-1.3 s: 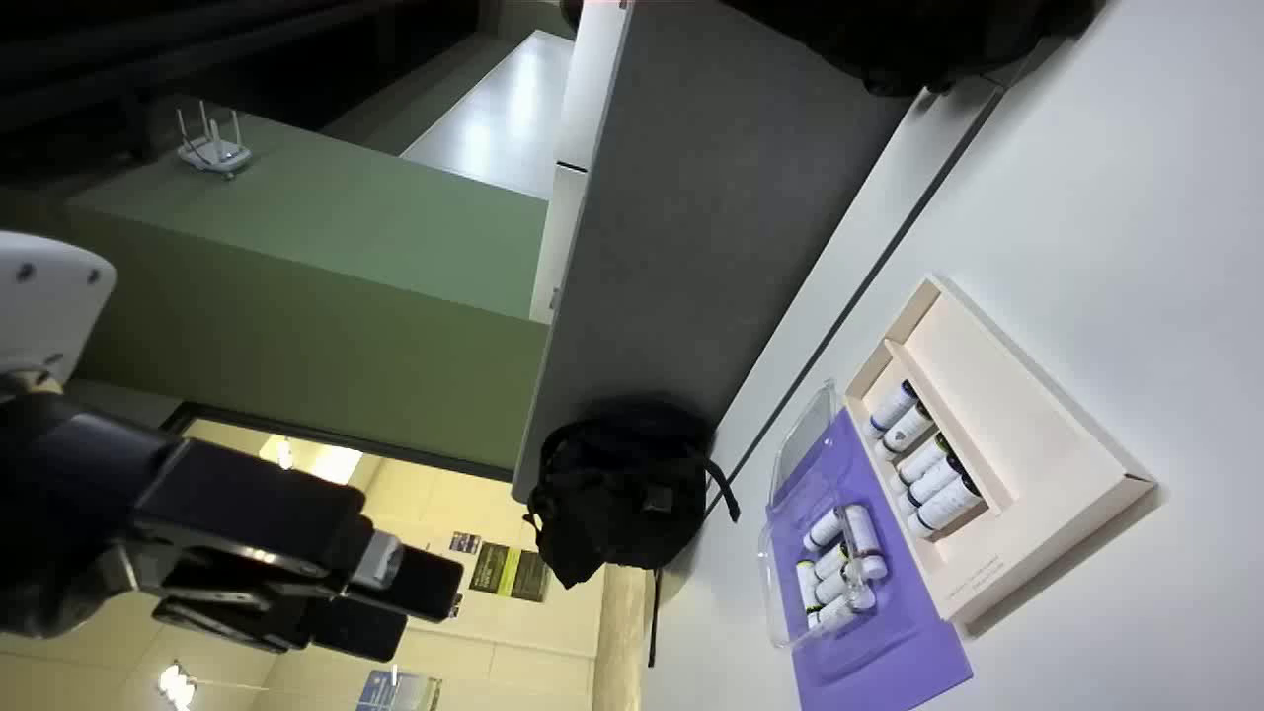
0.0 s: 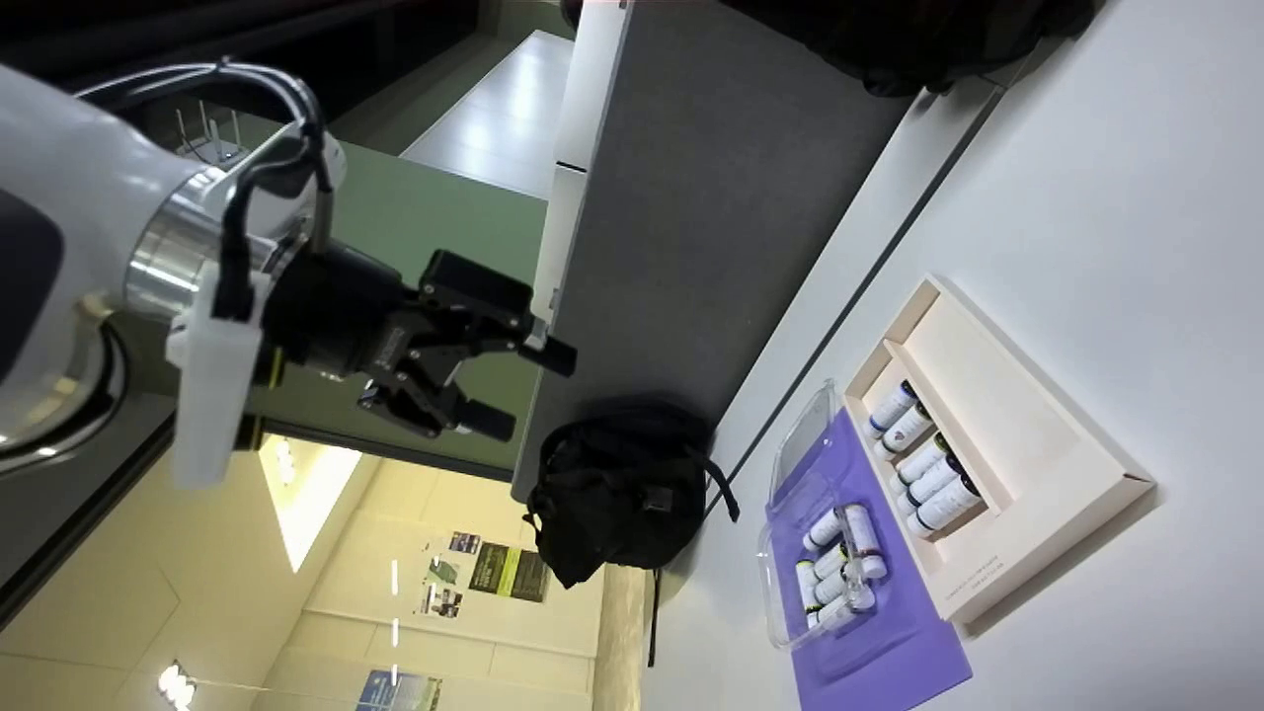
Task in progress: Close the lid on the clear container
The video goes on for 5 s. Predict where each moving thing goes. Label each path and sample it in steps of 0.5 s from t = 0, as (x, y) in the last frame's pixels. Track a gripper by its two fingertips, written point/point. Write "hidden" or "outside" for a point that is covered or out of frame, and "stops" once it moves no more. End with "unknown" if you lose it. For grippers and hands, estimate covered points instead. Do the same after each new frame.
gripper: (572, 362)/(515, 426) (613, 282)/(565, 347) (610, 278)/(562, 344) (648, 251)/(597, 311) (674, 273)/(621, 322) (678, 273)/(625, 319) (681, 271)/(628, 317) (751, 297)/(696, 336) (813, 363)/(754, 394) (834, 375)/(774, 407) (840, 378)/(783, 411)

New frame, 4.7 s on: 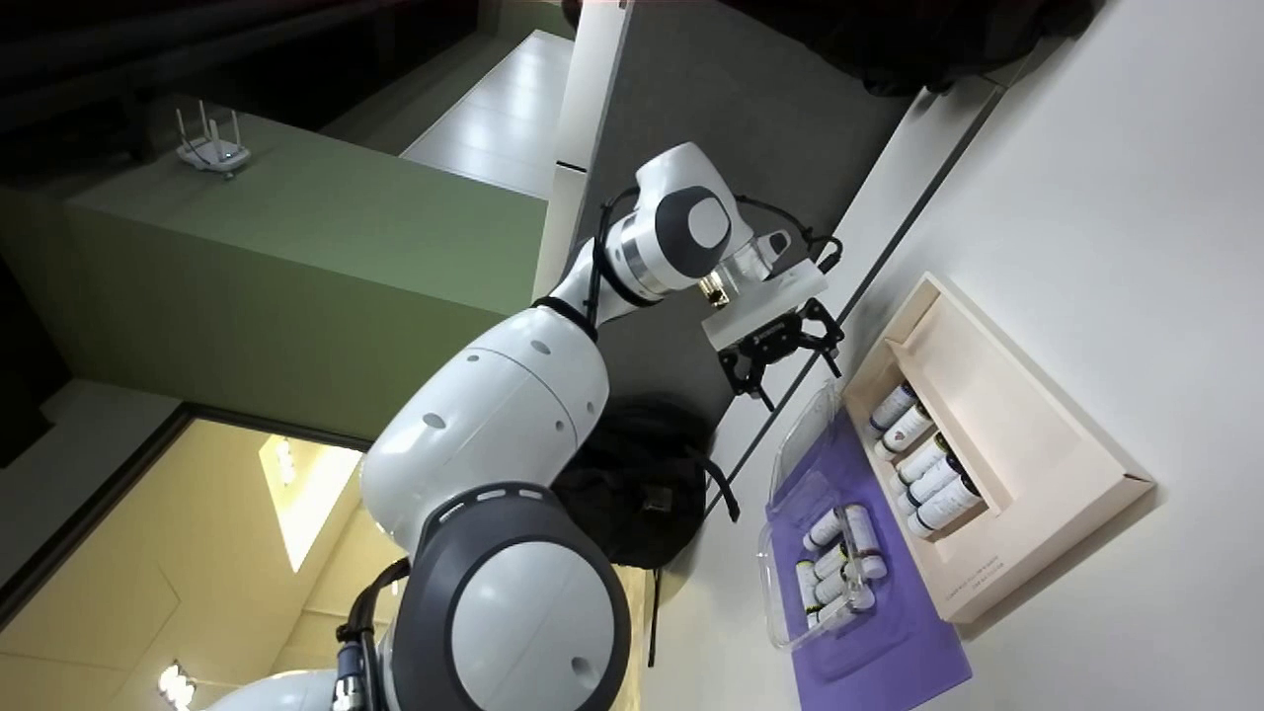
clear plastic lid: (804, 446) (804, 446) (804, 446) (804, 446) (800, 446) (778, 446) (752, 445) (735, 457) (731, 476) (742, 504) (789, 553)
gripper: (836, 376)/(777, 408) (840, 377)/(783, 410) (839, 378)/(783, 410) (839, 390)/(781, 420) (830, 410)/(768, 432) (797, 404)/(733, 416) (748, 406)/(685, 411) (710, 434)/(644, 428) (694, 467)/(626, 453) (705, 505)/(636, 487) (711, 553)/(641, 525)

